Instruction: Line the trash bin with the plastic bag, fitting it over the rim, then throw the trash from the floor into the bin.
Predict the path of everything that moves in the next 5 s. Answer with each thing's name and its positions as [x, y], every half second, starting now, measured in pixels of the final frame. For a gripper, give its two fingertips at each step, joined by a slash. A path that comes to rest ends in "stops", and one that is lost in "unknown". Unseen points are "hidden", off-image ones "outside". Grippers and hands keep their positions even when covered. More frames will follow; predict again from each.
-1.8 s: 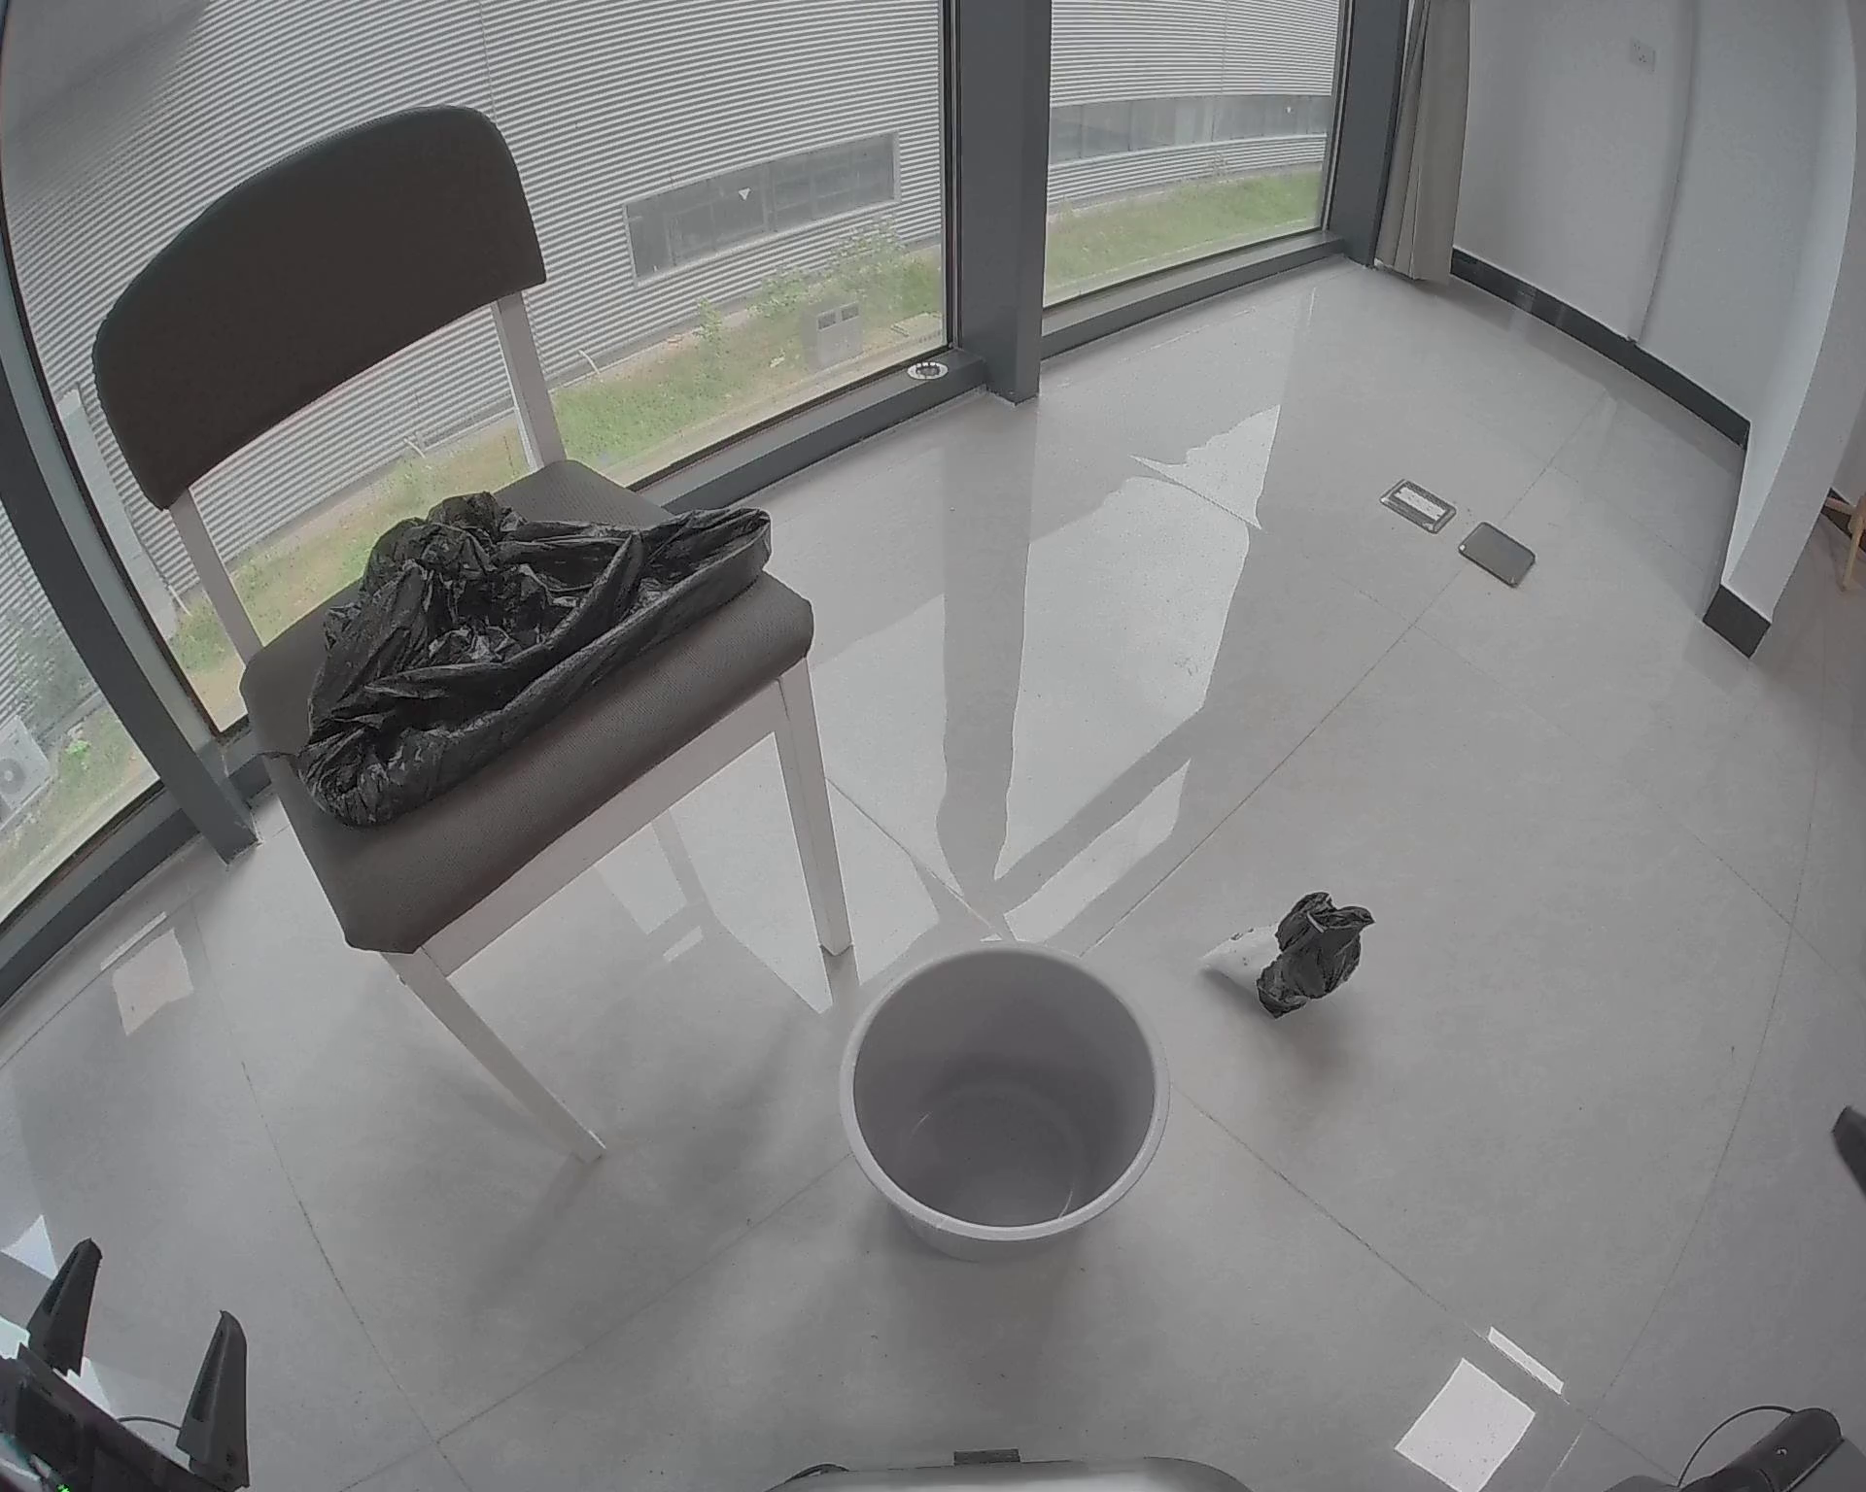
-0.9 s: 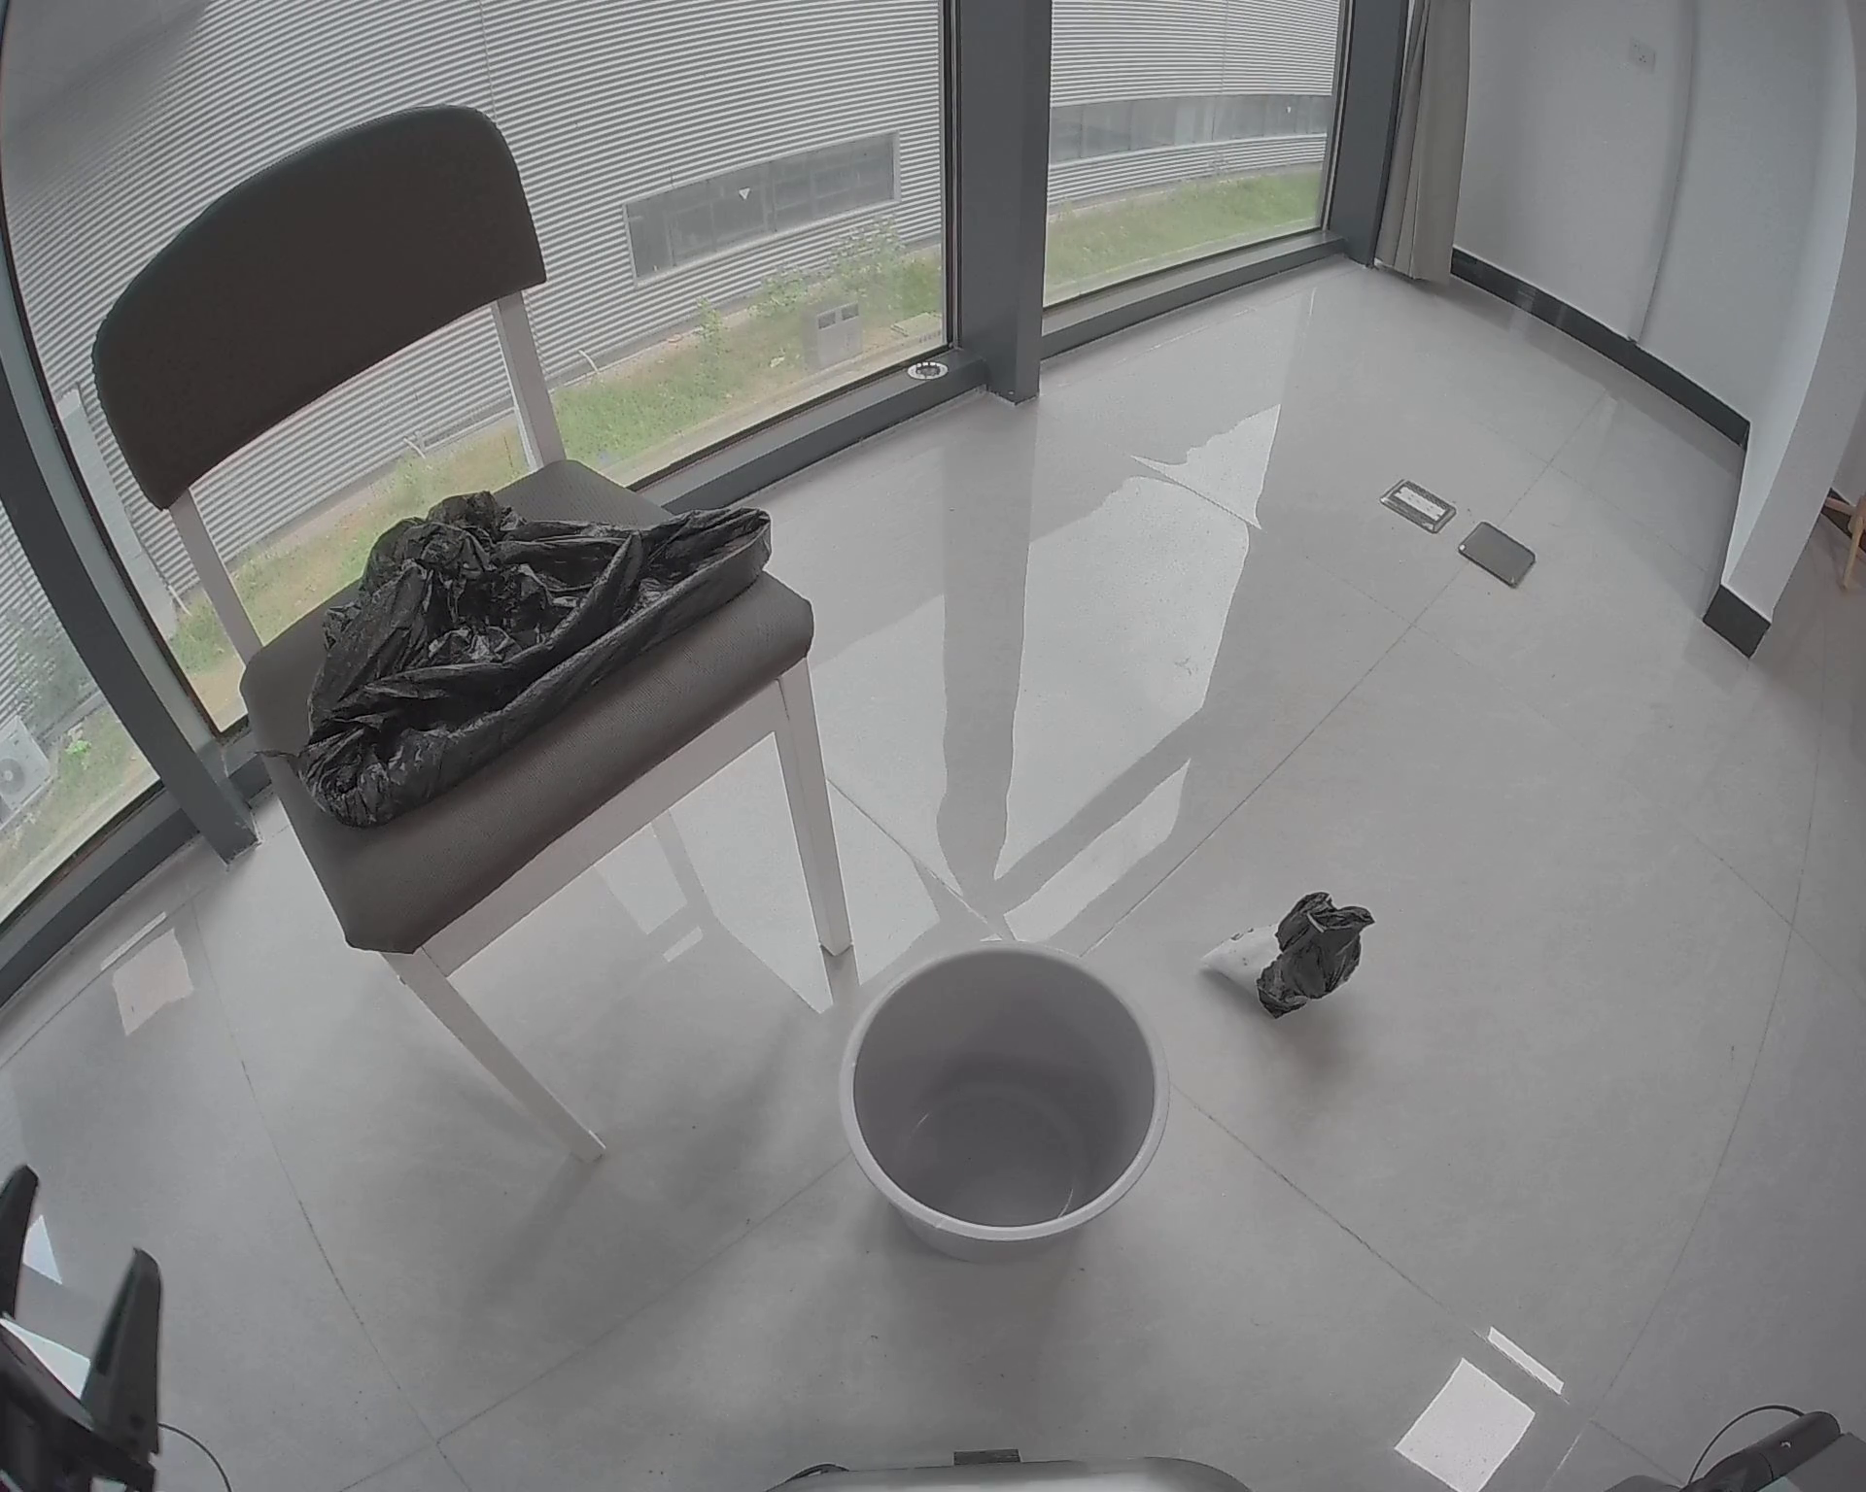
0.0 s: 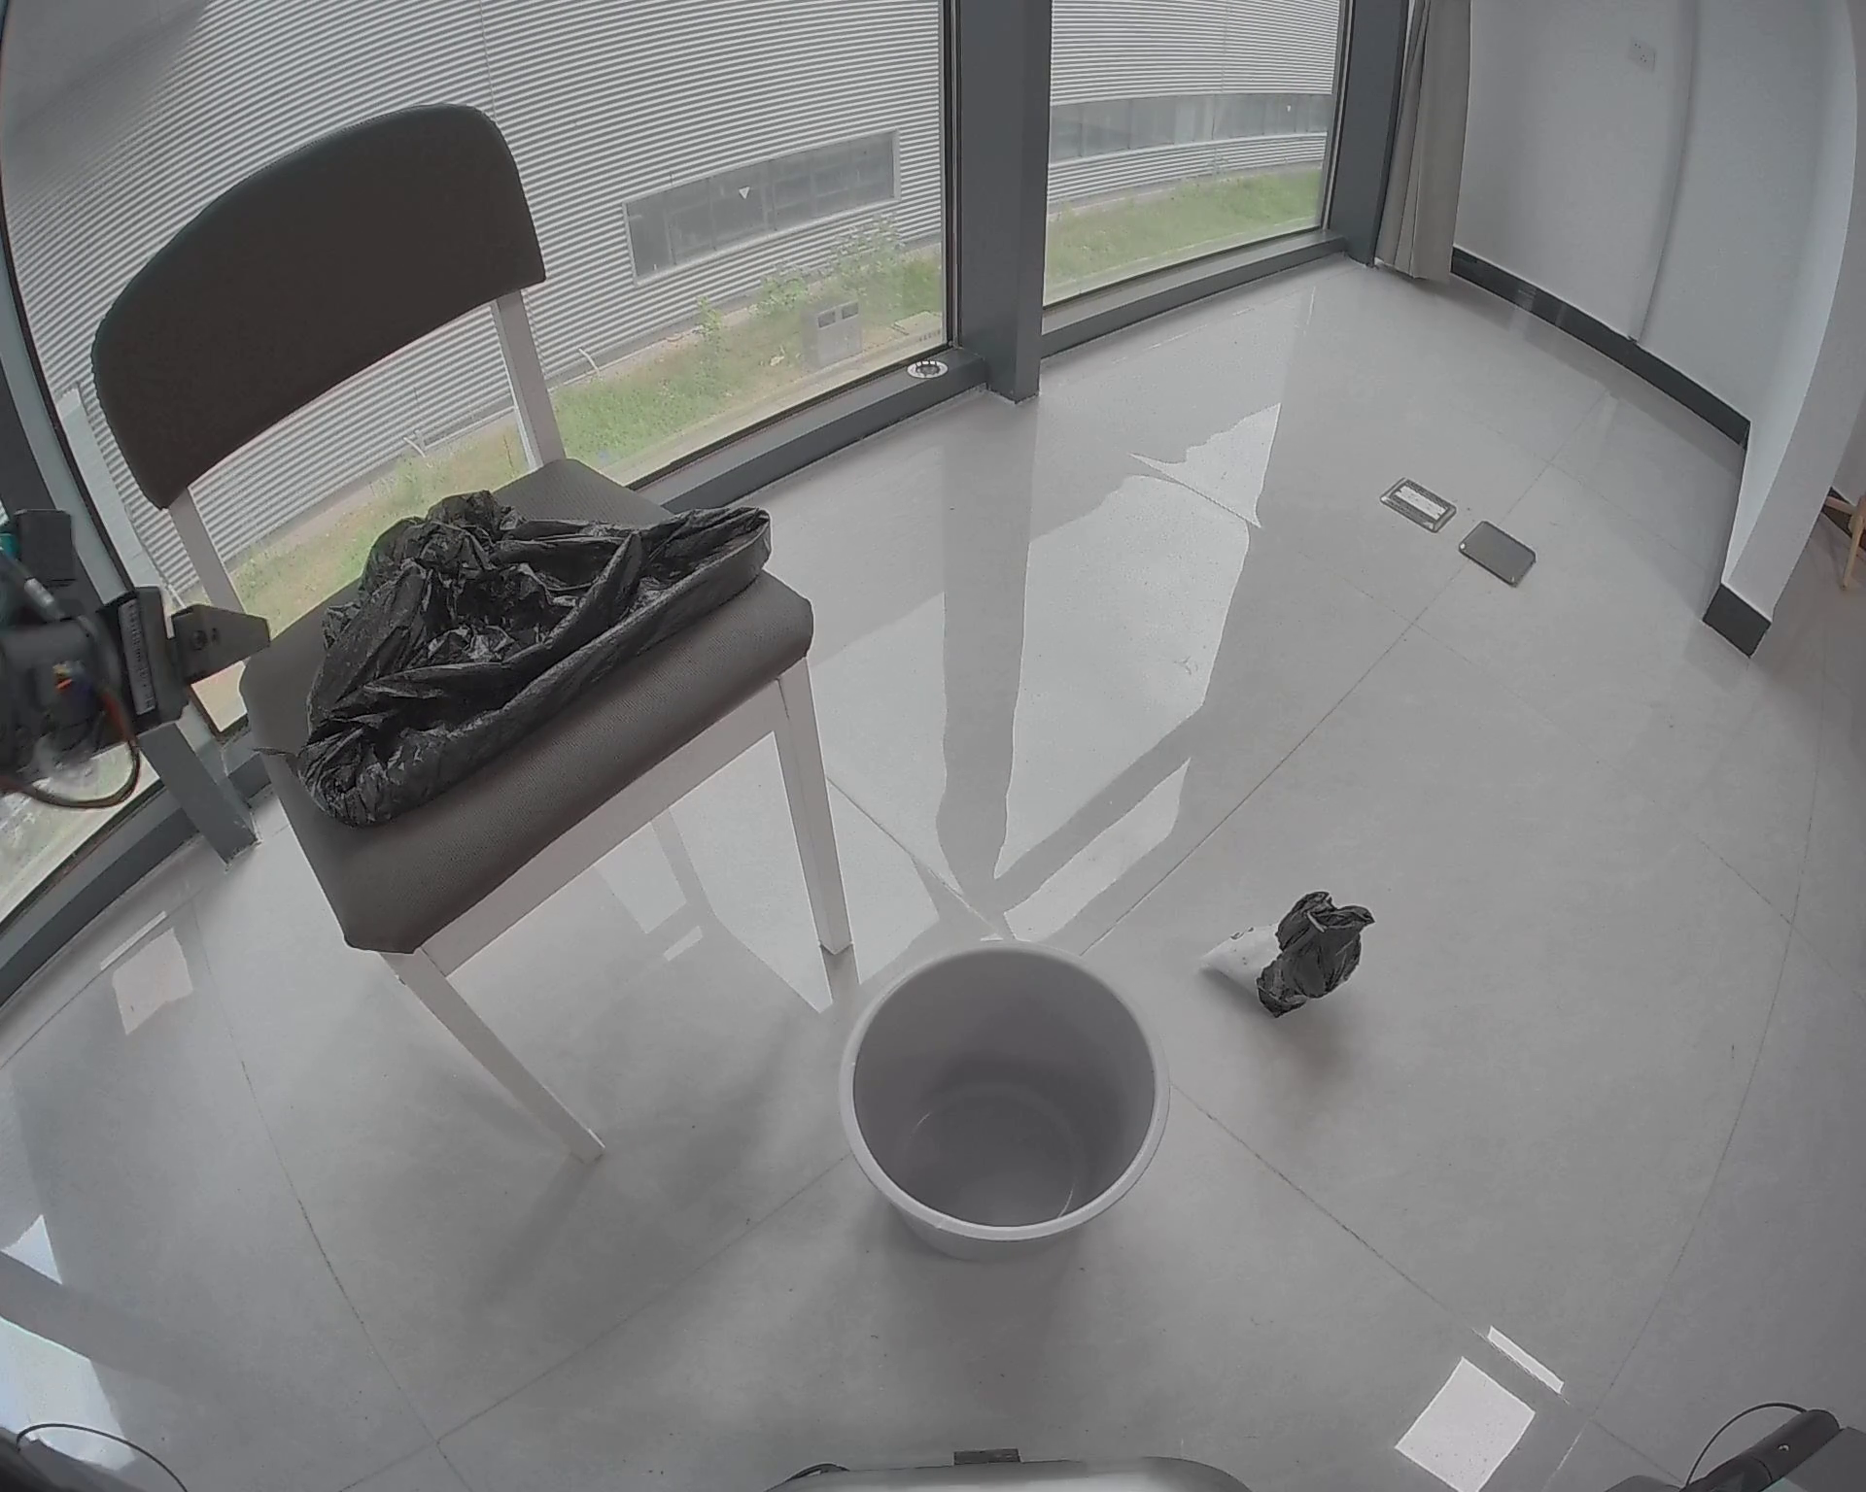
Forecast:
black plastic bin liner: [504, 635] [504, 635] [504, 635] [507, 635] [518, 629] [567, 606] [645, 623] [647, 579] [639, 536] [589, 469] [583, 467]
robot's left gripper: [157, 693]/[282, 639] [240, 800]/[346, 745] [284, 771]/[382, 700] [311, 784]/[410, 715] [353, 746]/[359, 742] [473, 559]/[480, 555] [554, 395]/[563, 390] [518, 313]/[528, 307] [504, 247]/[514, 240] [492, 197]/[502, 189] [488, 180]/[498, 172]
robot's right gripper: outside outside outside outside outside [1833, 869]/outside [1621, 860]/[1706, 791] [1307, 939]/[1440, 834] [972, 1004]/[1134, 889] [795, 916]/[955, 832] [734, 880]/[891, 814]

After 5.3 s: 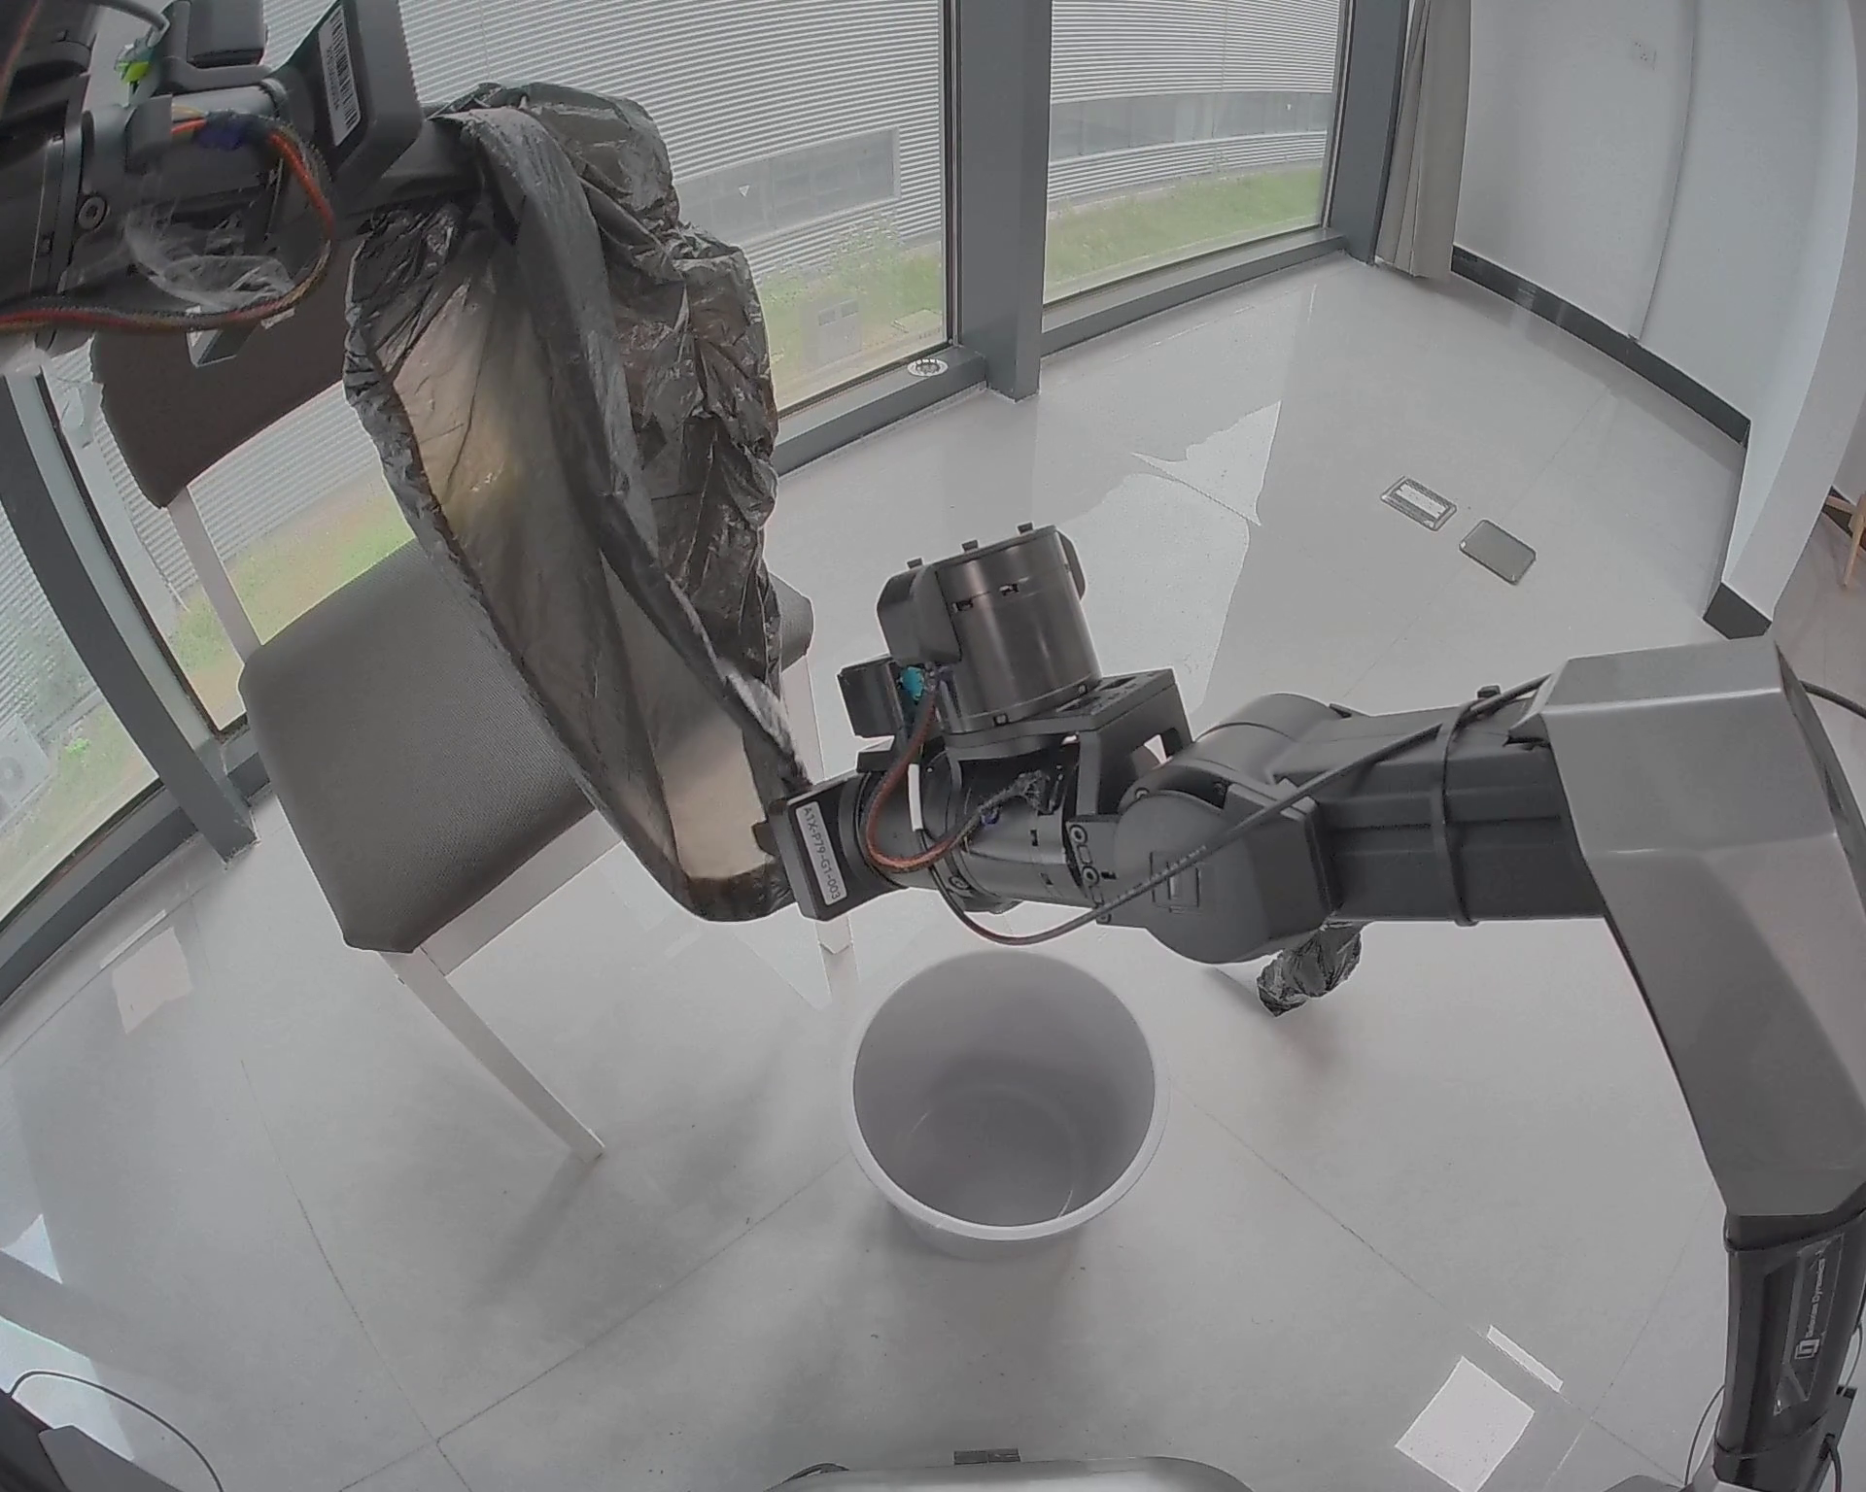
black plastic bin liner: [580, 466] [601, 536] [840, 889] [1018, 1052] [997, 1090] [1046, 1132] [1076, 1117] [1040, 1080] [1016, 1086] [1011, 1074] [1001, 1074]
robot's left gripper: [488, 164]/[499, 155] [508, 224]/[518, 217] [649, 696]/[659, 694] [753, 923]/[762, 924] [808, 979]/[818, 980] [897, 1017]/[906, 1018] [960, 986]/[968, 985] [848, 1017]/[856, 1015] [836, 1008]/[843, 1007] [823, 988]/[830, 988] [821, 992]/[828, 991]
robot's right gripper: [778, 813]/[824, 796] [820, 934]/[827, 931] [1164, 1146]/[1171, 1141] [1310, 1178]/[1316, 1174] [1234, 1199]/[1239, 1195] [1255, 1226]/[1261, 1222] [1276, 1165]/[1281, 1162] [1214, 1102]/[1219, 1100] [1195, 1099]/[1201, 1097] [1192, 1057]/[1197, 1056] [1163, 1049]/[1201, 1040]

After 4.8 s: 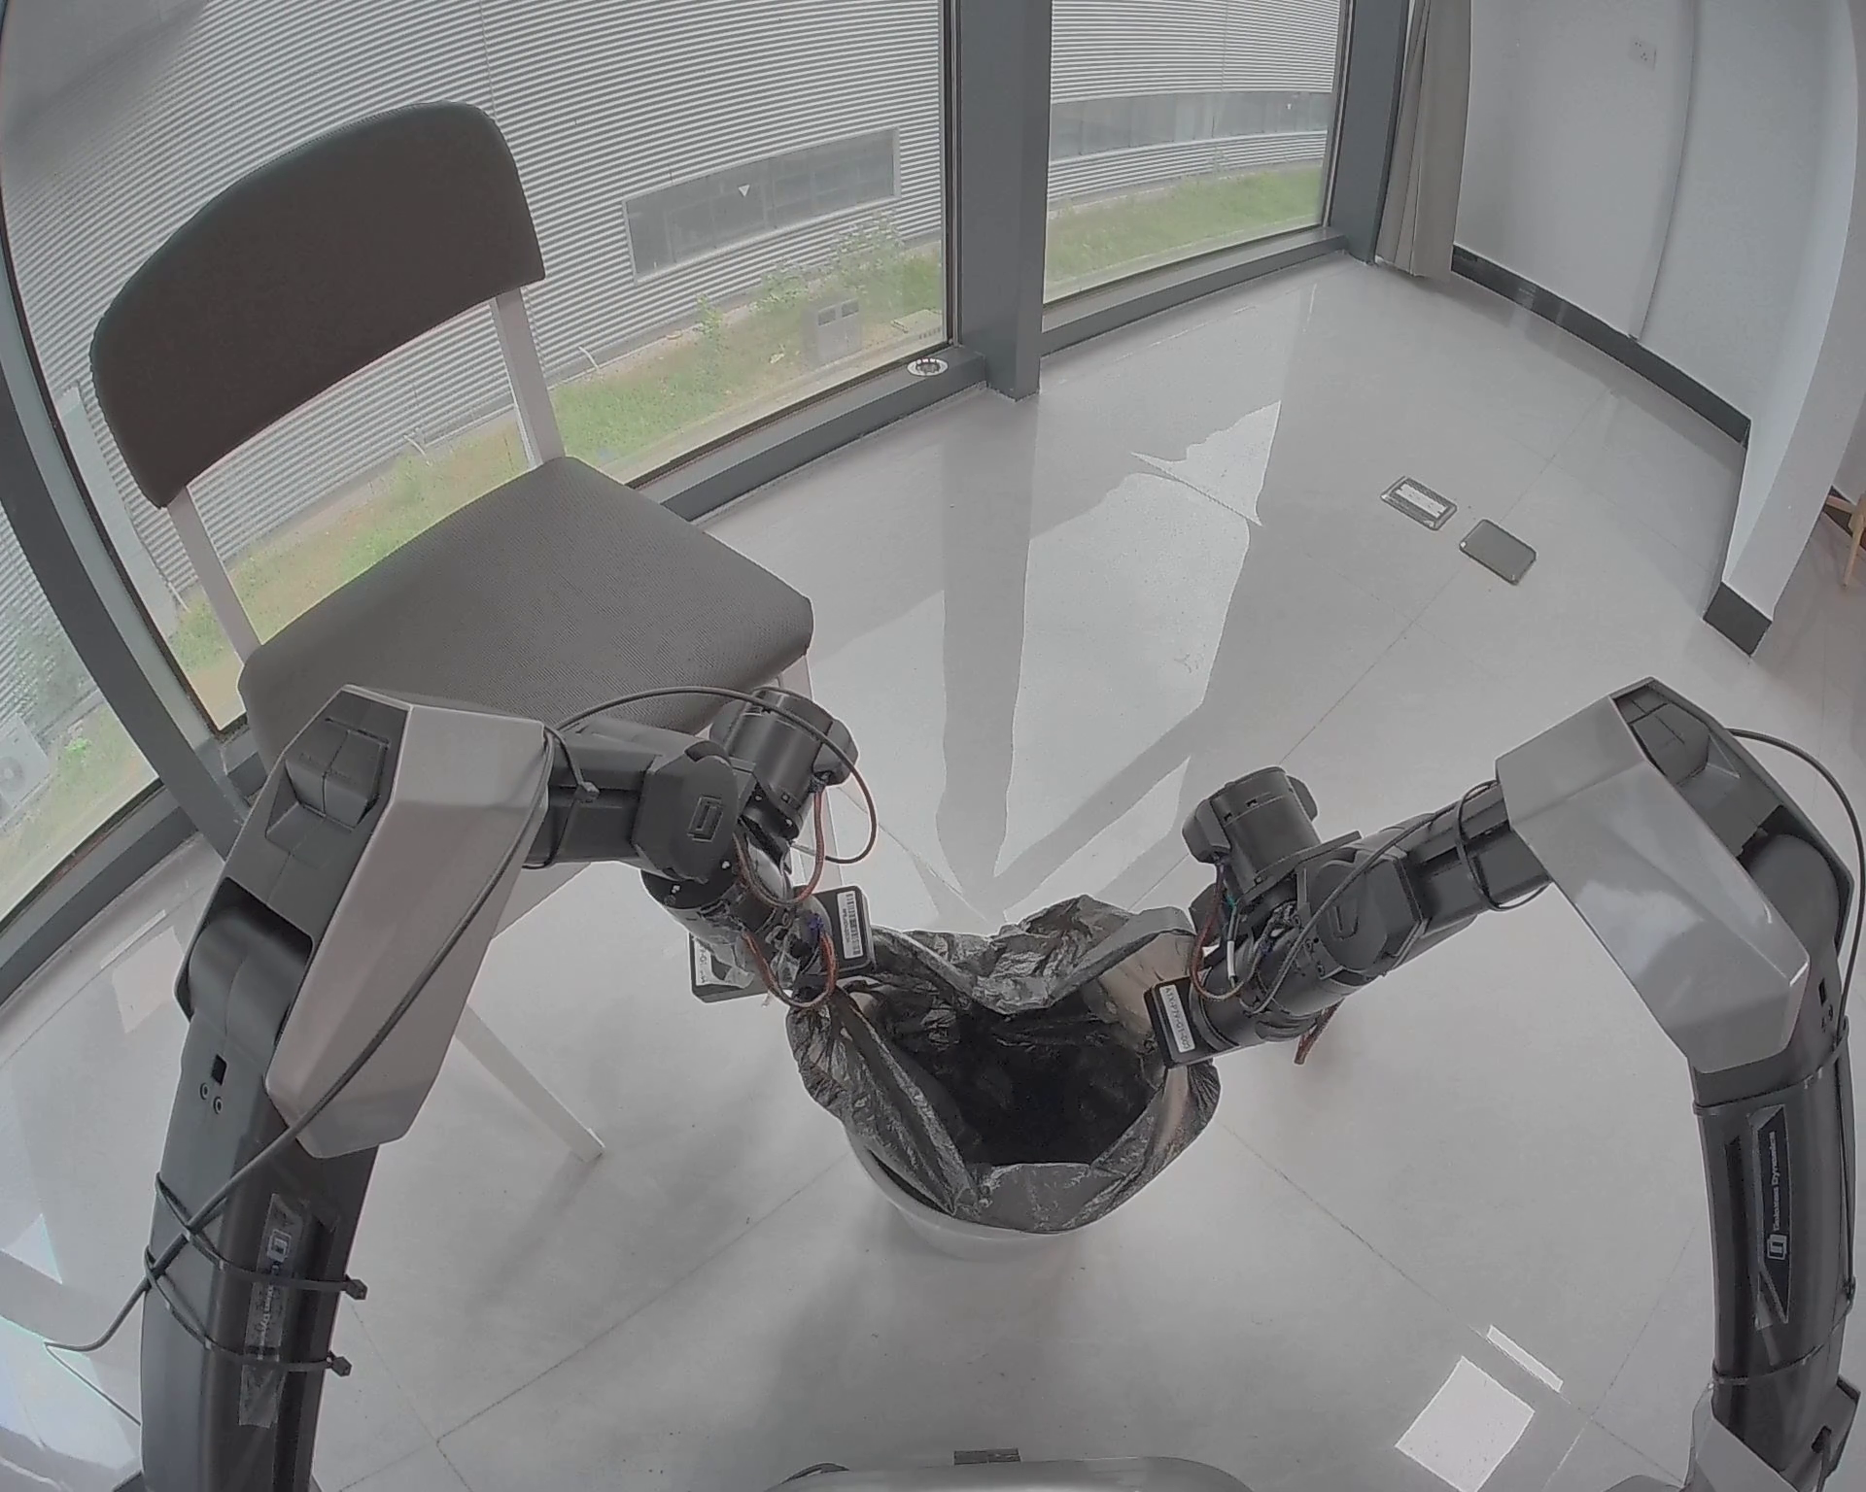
robot's left gripper: [821, 985]/[828, 984] [818, 980]/[826, 979] [777, 977]/[784, 975] [779, 966]/[786, 964] [802, 943]/[809, 941] [824, 935]/[831, 933] [829, 922]/[836, 920] [820, 915]/[827, 912] [817, 915]/[824, 913] [817, 916]/[825, 914] [799, 950]/[807, 947]
robot's right gripper: [1180, 1041]/[1185, 1040] [1131, 1040]/[1251, 1013] [1123, 1012]/[1246, 983] [1111, 1009]/[1235, 979] [1069, 1019]/[1192, 974] [1016, 1029]/[1120, 950] [1043, 1016]/[1069, 995] [1047, 960]/[1051, 956] [1092, 911]/[1096, 908] [1030, 932]/[1128, 856] [1049, 920]/[1150, 841]

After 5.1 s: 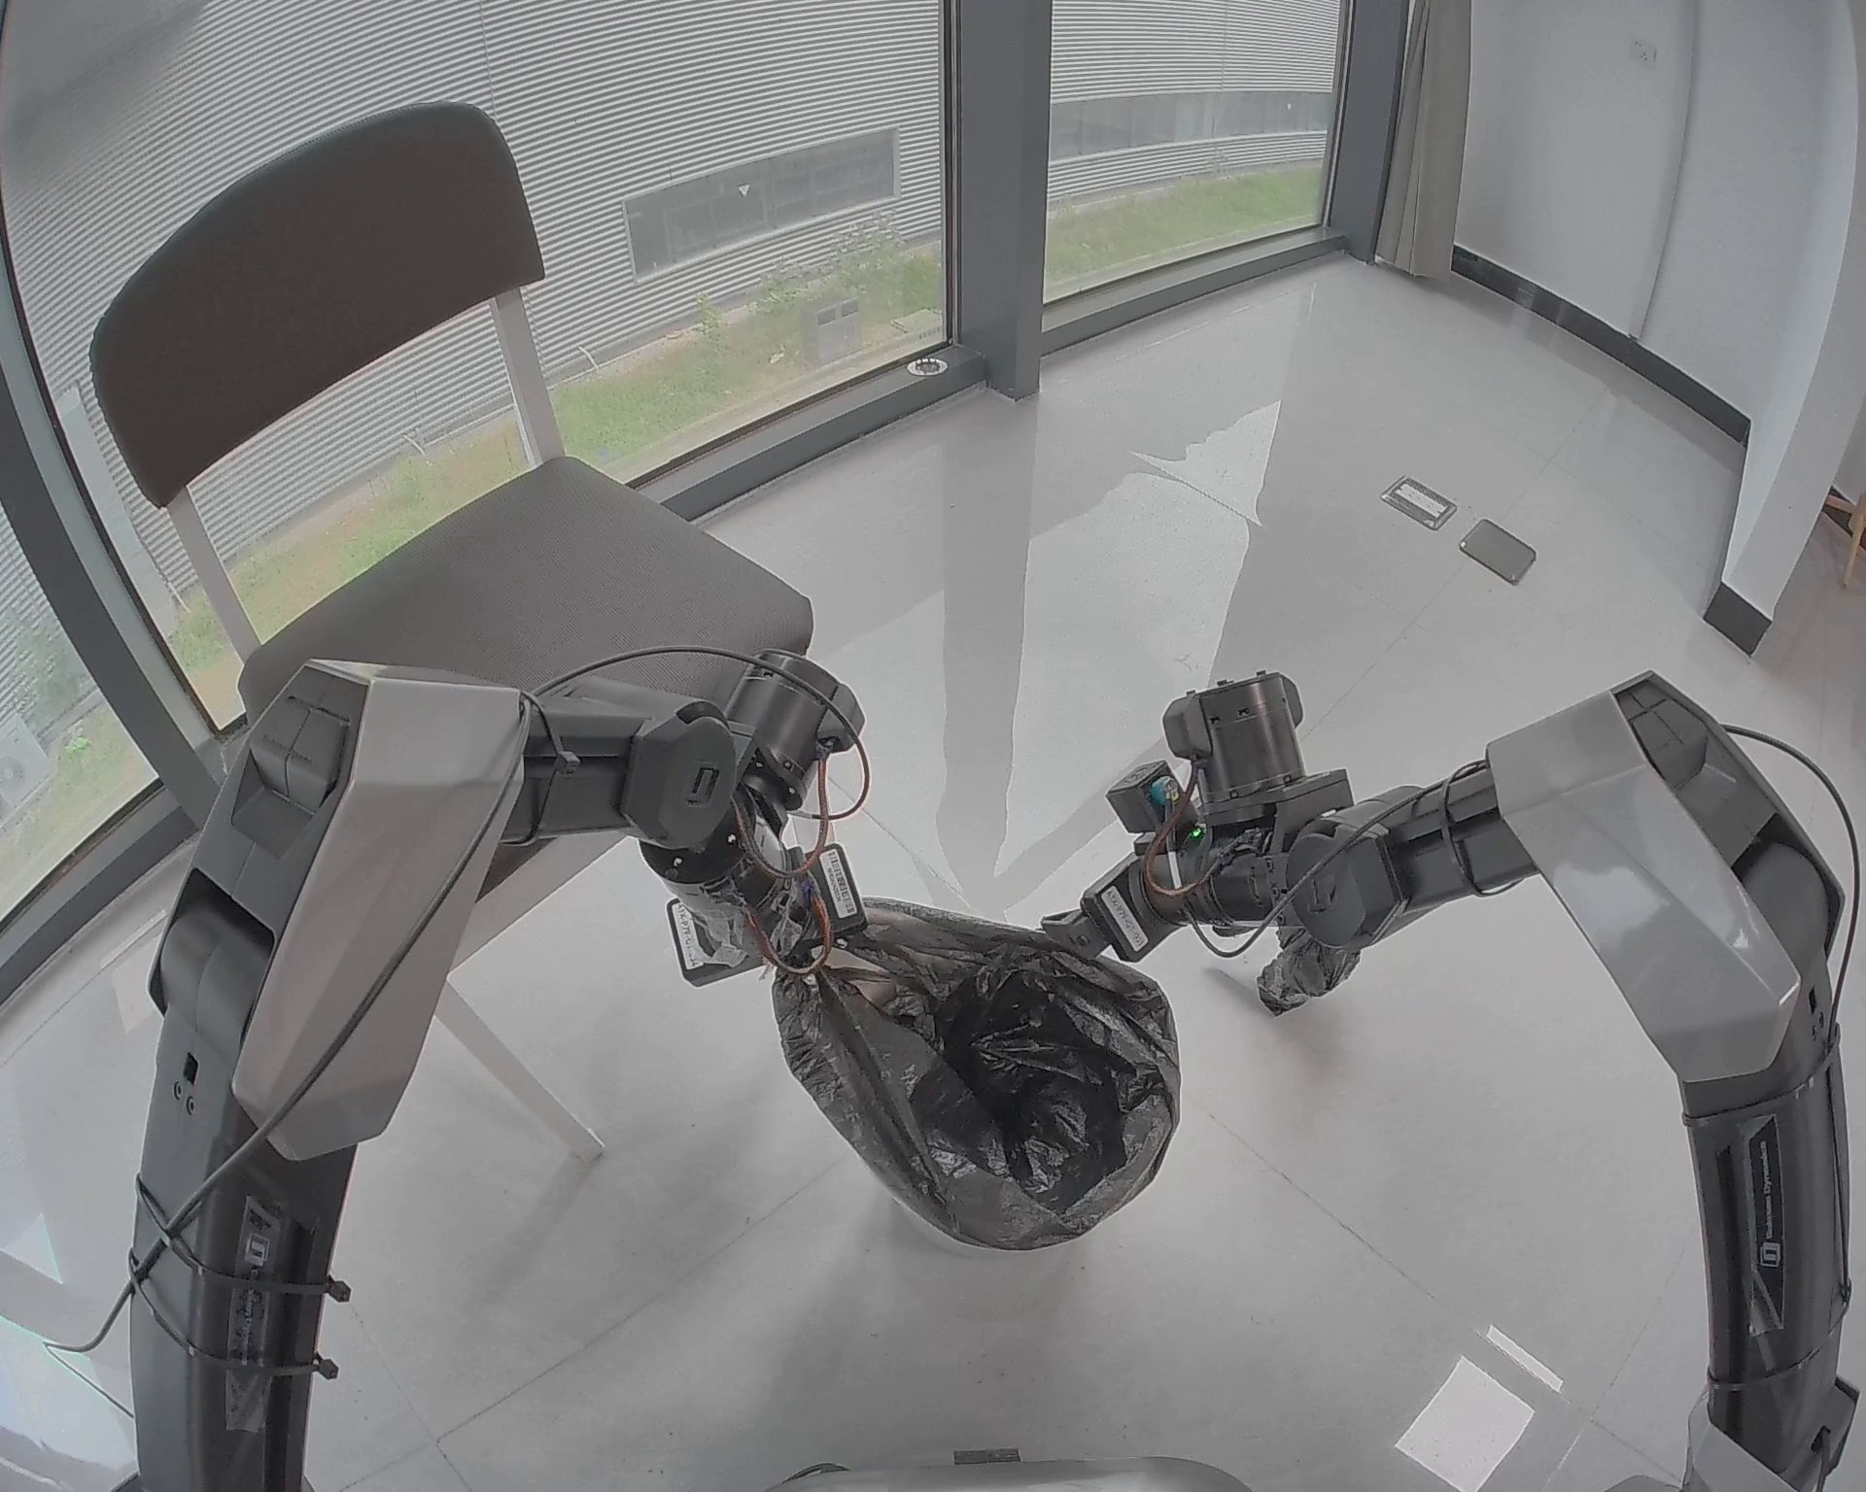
robot's left gripper: [791, 956]/[808, 950] [701, 945]/[837, 897] [668, 903]/[812, 853] [651, 874]/[800, 823] [648, 859]/[801, 806] [634, 863]/[792, 810] [616, 860]/[777, 805] [607, 883]/[770, 831] [627, 897]/[799, 849] [713, 902]/[909, 866] [680, 872]/[883, 830]
robot's right gripper: [1053, 917]/[1155, 837] [1053, 919]/[1155, 838] [1039, 960]/[1133, 874] [1021, 988]/[1110, 902] [1054, 947]/[1060, 941] [1045, 874]/[1049, 870] [1035, 889]/[1102, 827] [1012, 935]/[1100, 853] [1125, 958]/[1219, 877] [1316, 935]/[1409, 875] [1298, 877]/[1387, 832]

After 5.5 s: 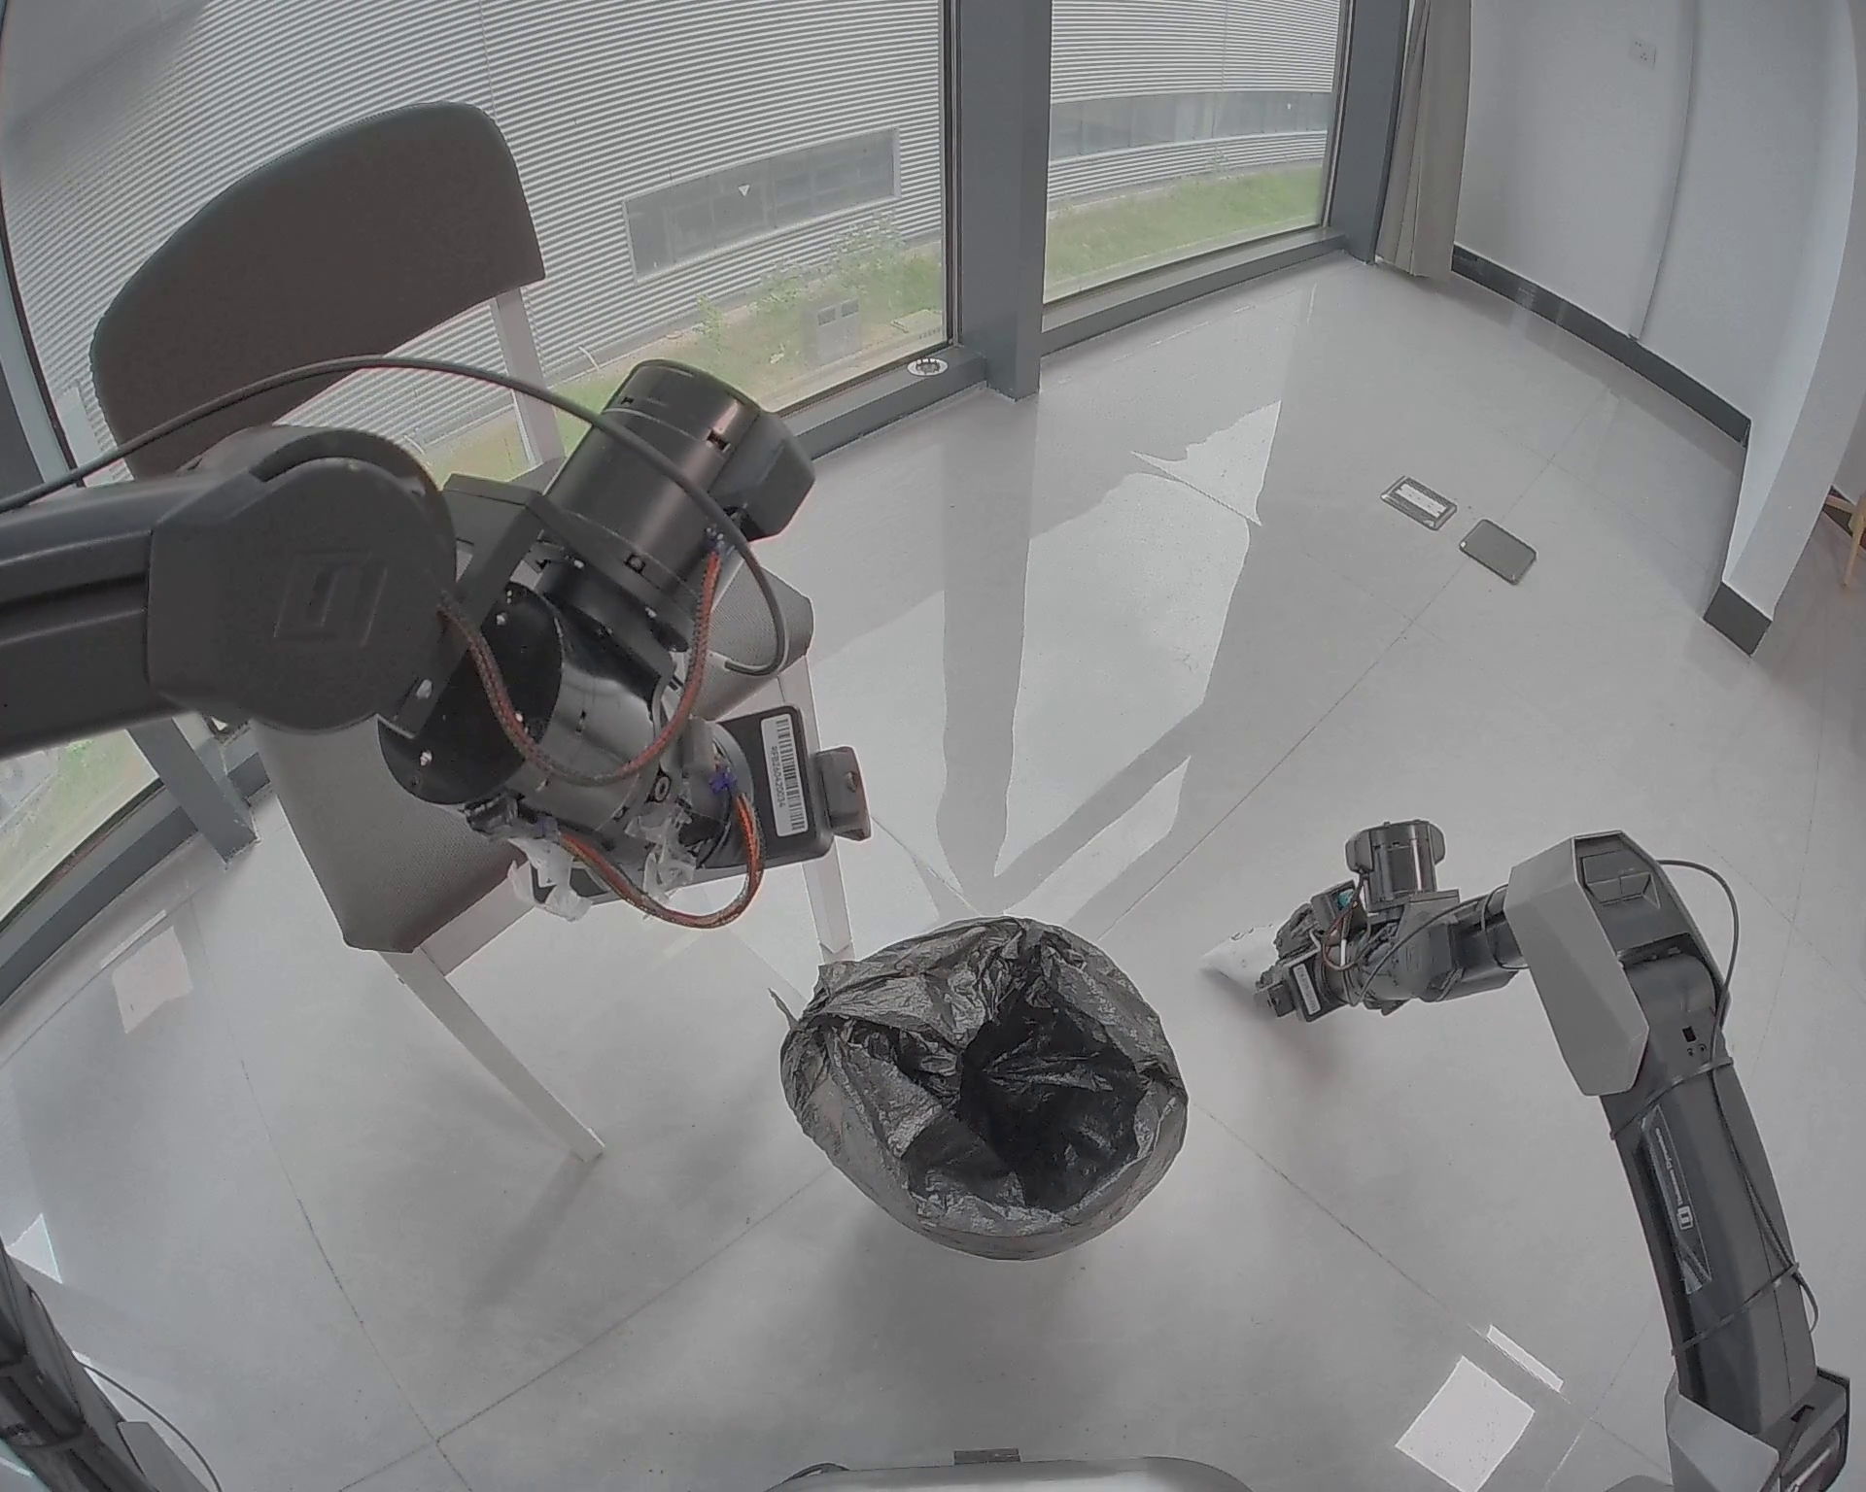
crumpled black and white trash: [1294, 953] [1294, 953] [1292, 954] [1289, 938] [1290, 895] [1291, 851] [1264, 809] [1211, 850] [1085, 935] [1058, 1007] [1061, 1075]
robot's left gripper: [649, 873]/[856, 830] [649, 868]/[856, 824] [652, 865]/[860, 820] [651, 872]/[859, 827] [653, 885]/[860, 842] [646, 914]/[849, 876] [622, 971]/[821, 943] [605, 1004]/[803, 982] [582, 988]/[779, 960] [564, 967]/[760, 934] [564, 952]/[760, 916]
robot's right gripper: [1263, 996]/[1348, 956] [1272, 980]/[1355, 937] [1306, 947]/[1332, 933] [1328, 916]/[1330, 914] [1338, 842]/[1341, 841] [1337, 801]/[1340, 799] [1311, 736]/[1313, 734] [1257, 762]/[1260, 758] [1113, 874]/[1116, 870] [1105, 974]/[1107, 969] [1106, 1023]/[1108, 1018]

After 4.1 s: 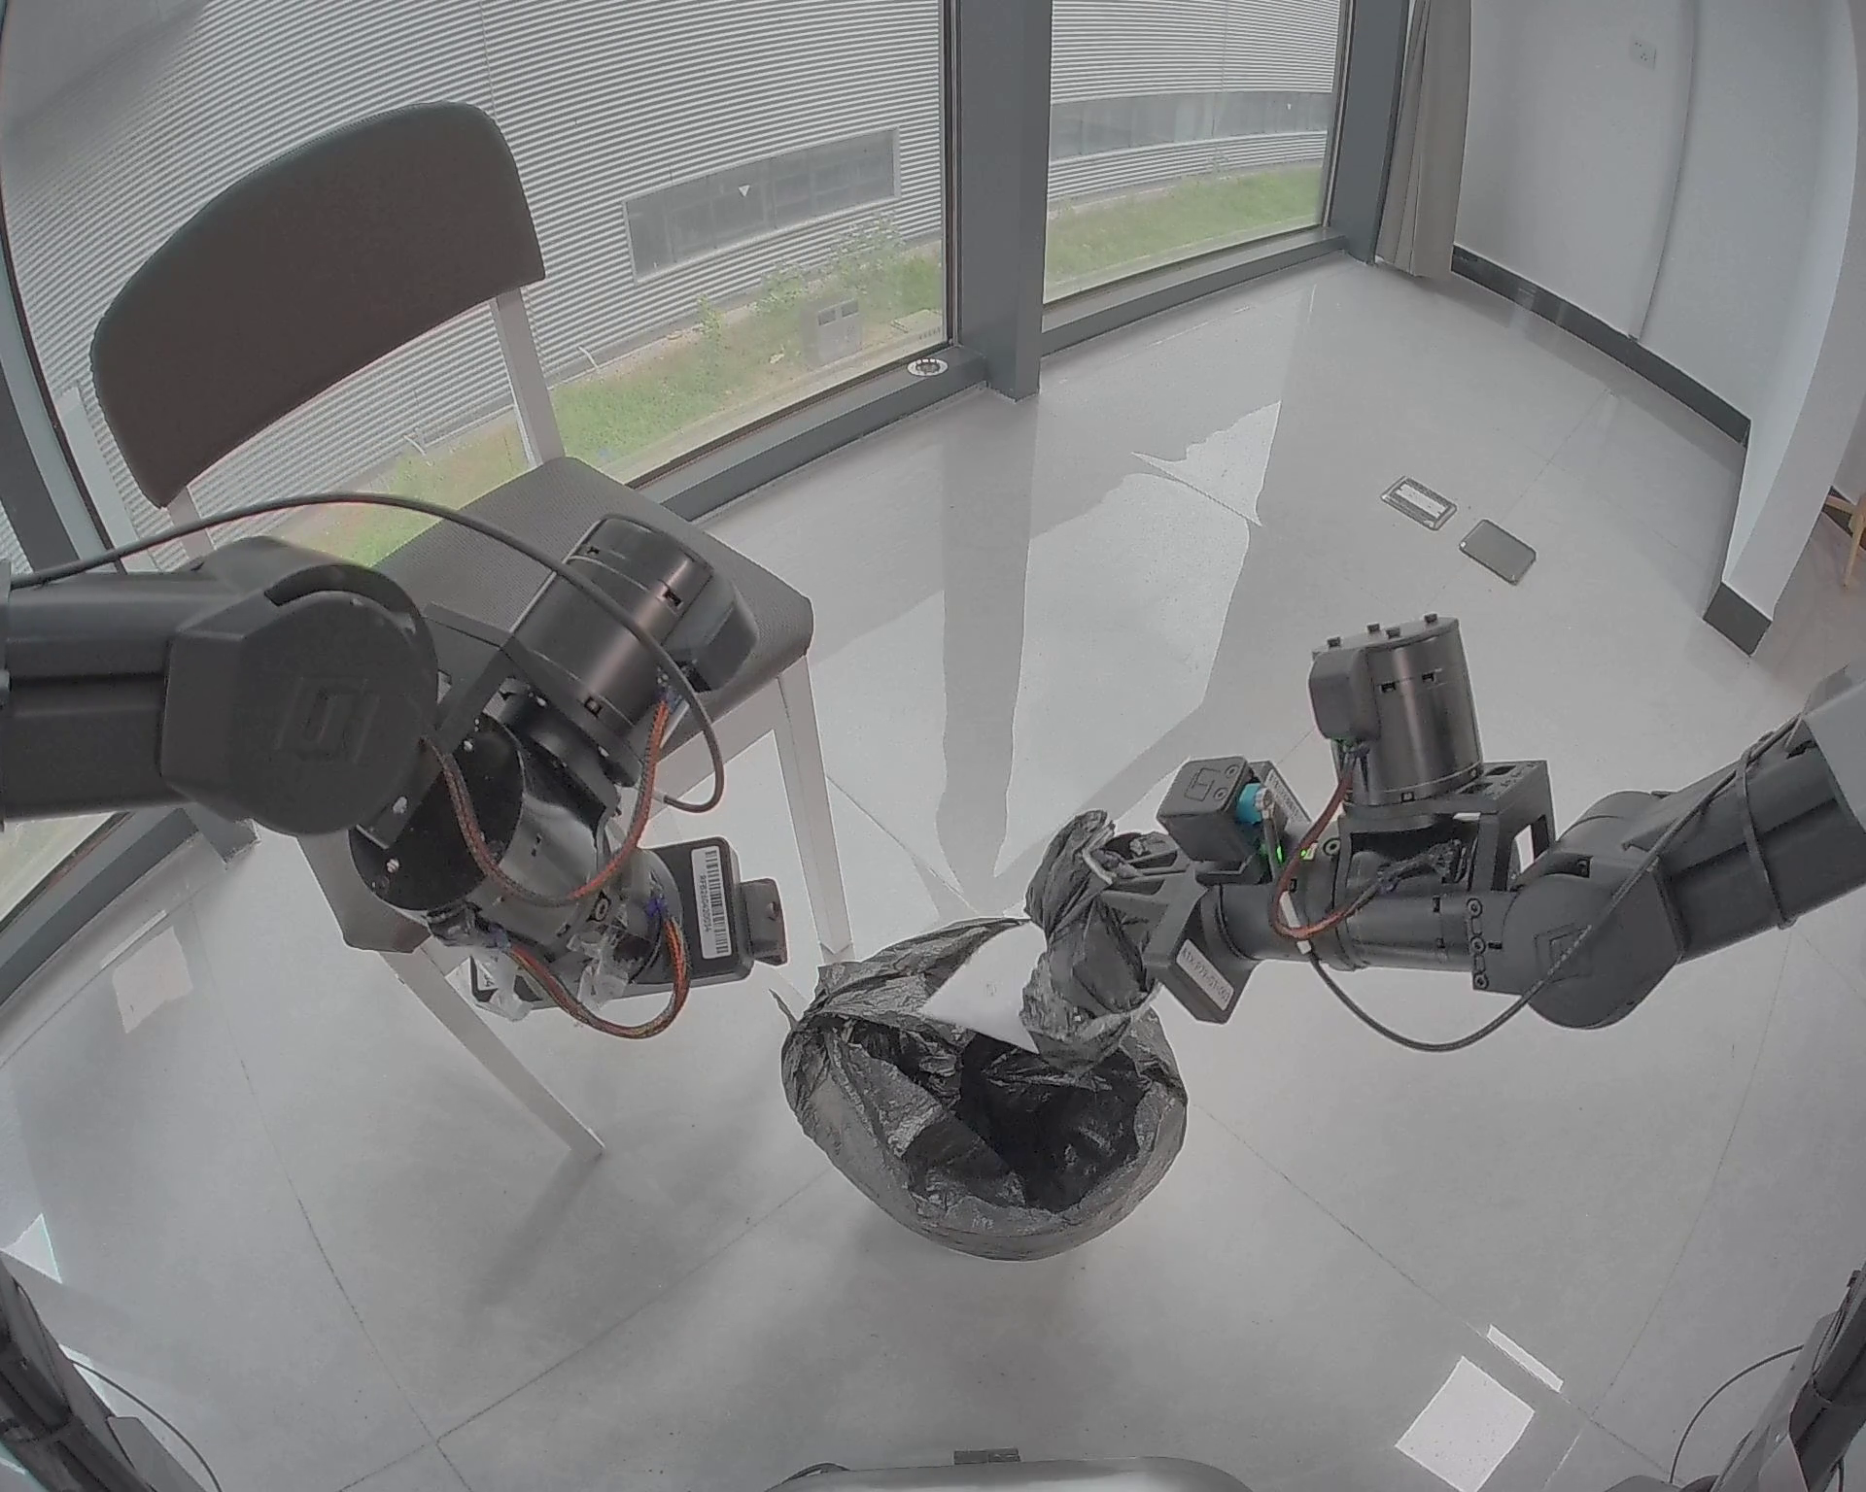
crumpled black and white trash: [1055, 953] [1059, 1021] [1061, 1079] [1057, 1101] [1038, 1122] stops
robot's left gripper: [575, 981]/[772, 952] [563, 962]/[759, 927] [562, 948]/[759, 911] [548, 939]/[742, 898] [527, 920]/[719, 874] [226, 716]/[386, 633] outside outside stops
robot's right gripper: [1101, 898]/[1104, 893] [1107, 990]/[1110, 985] [1107, 1034]/[1109, 1029] [1048, 1033]/[1083, 971] [997, 1046]/[1091, 918] [1293, 853]/[1435, 773] [1823, 919]/outside outside [1831, 1211]/outside [1765, 1253]/[1864, 1188] [1761, 1257]/[1860, 1190]

